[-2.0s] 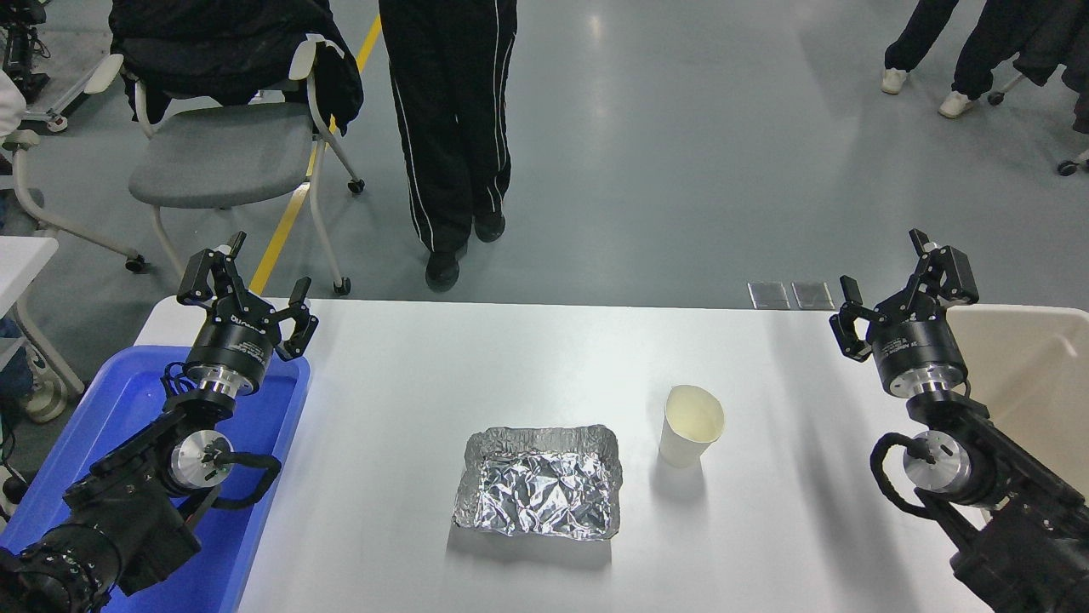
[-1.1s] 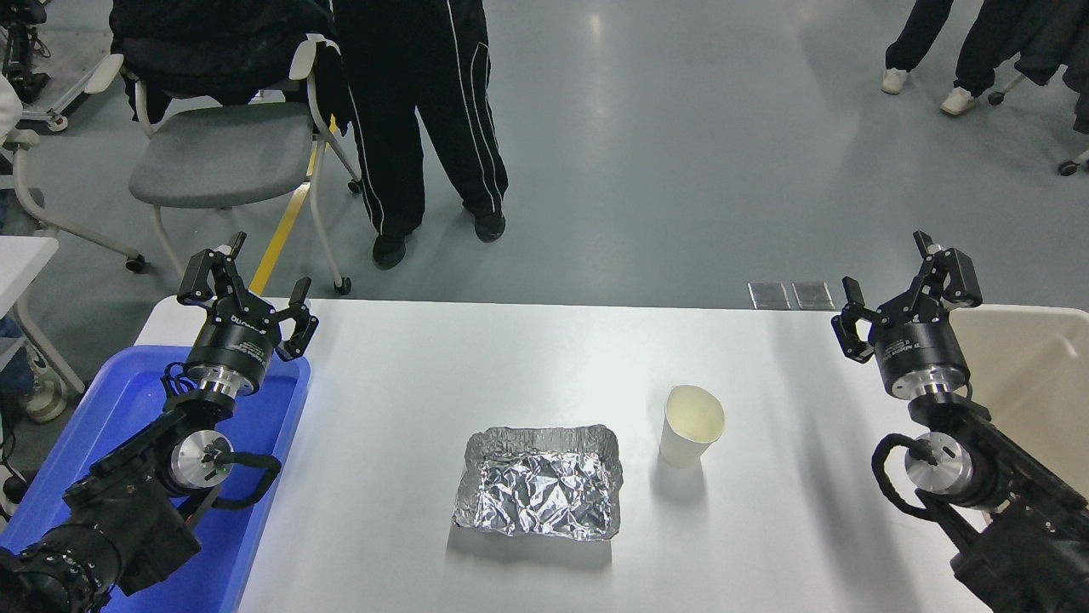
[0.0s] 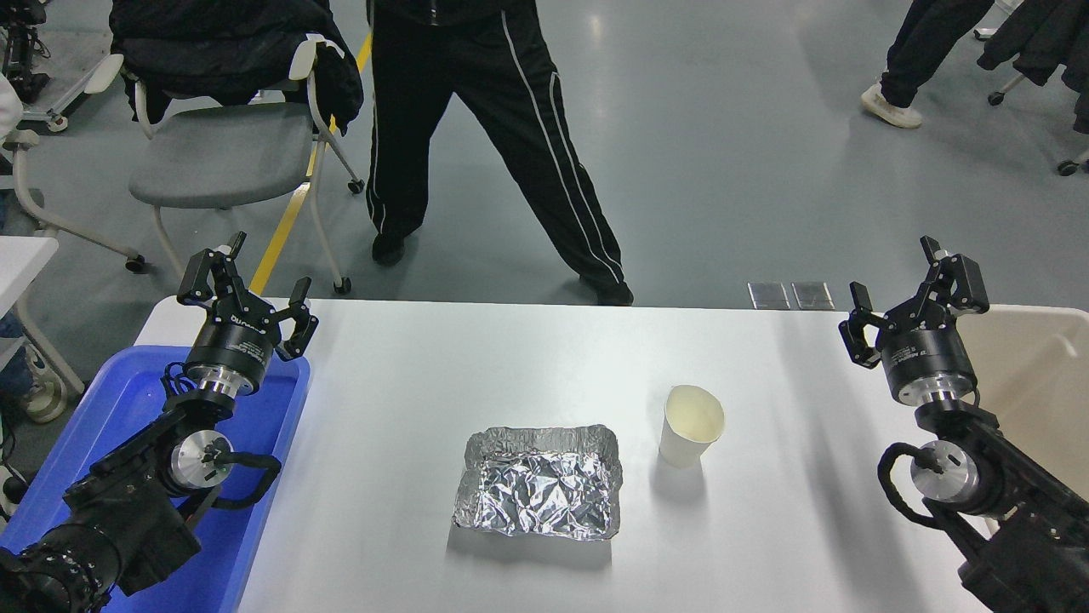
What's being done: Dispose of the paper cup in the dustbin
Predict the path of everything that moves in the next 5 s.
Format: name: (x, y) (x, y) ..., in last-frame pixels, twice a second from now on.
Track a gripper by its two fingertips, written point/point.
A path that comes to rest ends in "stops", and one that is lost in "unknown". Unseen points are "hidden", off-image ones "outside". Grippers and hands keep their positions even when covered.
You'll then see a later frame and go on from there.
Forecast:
white paper cup: (691, 424) (691, 424) (691, 424) (691, 424) (691, 424) (691, 424) (692, 424) (701, 417) (689, 372) (685, 256) (773, 158)
right gripper: (926, 238)/(856, 284) (868, 209)/(828, 268) (785, 236)/(778, 285) (719, 297)/(717, 315) (685, 354)/(687, 367) (682, 396)/(686, 410) (698, 409)/(704, 423) (714, 409)/(721, 423) (707, 365)/(711, 381) (722, 250)/(718, 273) (815, 162)/(809, 188)

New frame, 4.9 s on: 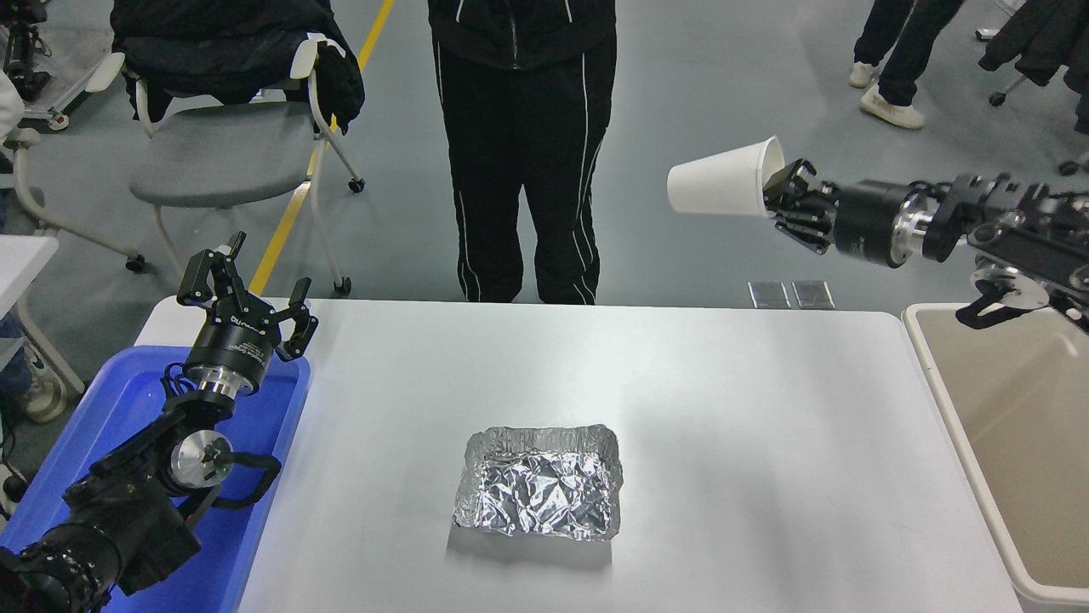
white paper cup: (728, 180) (885, 101) (1083, 162) hidden hidden (1074, 441) hidden hidden hidden hidden hidden
right gripper: (773, 180)/(767, 206) (920, 117)/(914, 142) outside outside outside (1077, 424)/(1084, 460) (1066, 394)/(1058, 442) outside outside (1033, 44)/(1016, 95) (1005, 94)/(959, 153)

